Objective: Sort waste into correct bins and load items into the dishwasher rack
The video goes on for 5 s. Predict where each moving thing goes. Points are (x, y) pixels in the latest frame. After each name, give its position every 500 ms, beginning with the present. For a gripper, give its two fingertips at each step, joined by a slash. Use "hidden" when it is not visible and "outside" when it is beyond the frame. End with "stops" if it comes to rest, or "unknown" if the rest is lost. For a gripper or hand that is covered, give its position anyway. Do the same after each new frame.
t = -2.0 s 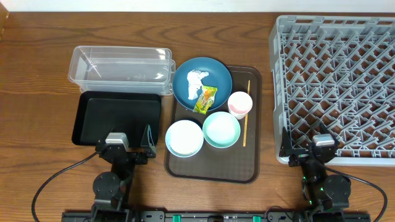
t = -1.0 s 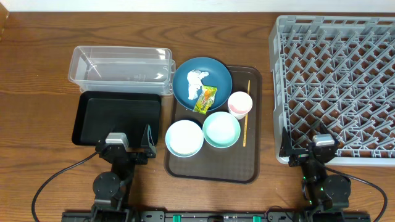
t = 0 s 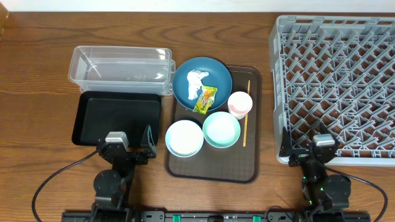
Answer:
yellow-green snack wrapper: (206, 99) (206, 99) (206, 99) (206, 99) (206, 99) (206, 99) (207, 98) (203, 93) hidden hidden (149, 71)
robot's left gripper: (116, 128)/(147, 127) (115, 118)/(147, 115) (121, 118)/(153, 115) (147, 84)/(176, 85) (185, 98)/(206, 102) (191, 106)/(208, 107) (198, 107)/(200, 107) (178, 79)/(178, 79) (129, 63)/(138, 61) (162, 65)/(177, 66) (186, 81)/(202, 87)
robot's right gripper: (285, 127)/(319, 124) (296, 114)/(333, 113) (284, 100)/(318, 97) (280, 101)/(313, 96) stops

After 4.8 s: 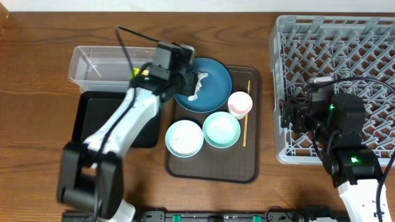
crumpled white tissue: (196, 83) (193, 77) (191, 70) (178, 60) hidden hidden (140, 81) stops
robot's left gripper: (183, 76)/(198, 81) (188, 86)/(202, 90) (194, 88)/(195, 88) (174, 61)/(175, 61) (136, 59)/(145, 59) (146, 85)/(155, 85) (172, 124)/(187, 126) (189, 148)/(204, 154) (188, 150)/(200, 156) (193, 150)/(197, 152) (195, 145)/(195, 146)

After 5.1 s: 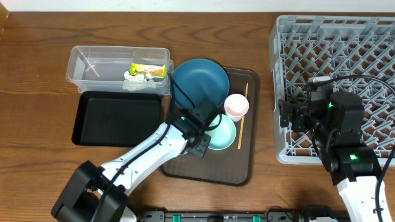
light blue bowl: (180, 136) (153, 117) (133, 107) (130, 105) (127, 103) (126, 104) (126, 105) (128, 106) (139, 110) (170, 126) (181, 130)
white rice: hidden (153, 120) (130, 112) (127, 118) (123, 124) stops
robot's left gripper: (195, 144)/(195, 144) (171, 118)/(172, 118) (141, 99)/(141, 99) (128, 95)/(128, 95) (119, 95)/(119, 94) (120, 98)/(120, 97) (119, 96)/(119, 95) (119, 96)/(119, 96) (149, 104)/(150, 104) (189, 129)/(190, 129) (200, 131)/(209, 133)

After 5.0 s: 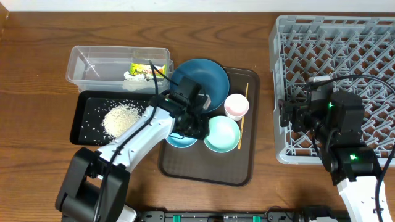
pink cup: (236, 107) (236, 107) (235, 108) (229, 97) (221, 80) (225, 79) (231, 83) (233, 83) (235, 83) (255, 84) (321, 85)
robot's left gripper: (200, 131)/(209, 133) (201, 99)/(214, 103) (216, 98)/(228, 103) (224, 103)/(224, 103) (203, 73)/(204, 73) (216, 78)/(216, 78) (218, 81)/(219, 81) (220, 82)/(220, 82) (217, 83)/(221, 81) (181, 102)/(195, 99) (152, 94)/(169, 92)
robot's right gripper: (279, 101)/(313, 97) (280, 100)/(314, 97) (281, 101)/(314, 97) (282, 101)/(316, 97) (277, 94)/(309, 91) (245, 102)/(258, 78) (235, 102)/(245, 71) (234, 98)/(241, 74) (235, 96)/(241, 79) (249, 93)/(262, 85) (317, 80)/(336, 82)

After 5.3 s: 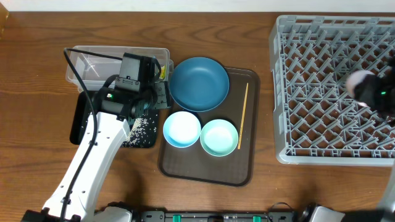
pink cup: (360, 86) (388, 110) (388, 122) (385, 124) (384, 124) (384, 124) (384, 124) (384, 124) (384, 124) hidden (384, 124)
mint green bowl: (219, 138) (219, 138) (219, 138) (219, 138) (219, 138) (220, 137) (221, 134) (265, 83) (328, 40) (374, 32) hidden
robot's right gripper: (360, 89)/(379, 98) (394, 107)/outside (389, 118)/outside (391, 92)/outside (299, 65)/(325, 67) (233, 105)/(249, 96) (232, 127)/(236, 125) (260, 90)/(260, 90) (356, 39)/(356, 39) outside outside

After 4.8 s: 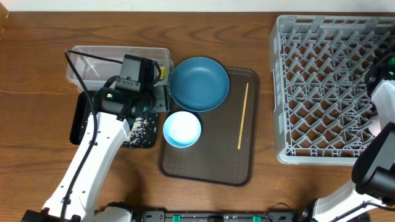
light blue bowl: (182, 129) (182, 129) (182, 129) (182, 129) (182, 129) (182, 129) (182, 129) (193, 127) (207, 123) (221, 119) (227, 128)
robot's left gripper: (147, 99)/(167, 97) (147, 99)/(167, 97) (147, 99)/(167, 97) (147, 99)/(167, 97) (147, 99)/(167, 98) (128, 109)/(148, 105) stops
robot's right gripper: outside outside outside (392, 78)/outside (338, 46)/(362, 43) (229, 88)/(242, 81) (198, 117)/(211, 112) (195, 132)/(205, 129) (214, 121)/(214, 121) (240, 111)/(240, 111) (243, 124)/(245, 124)

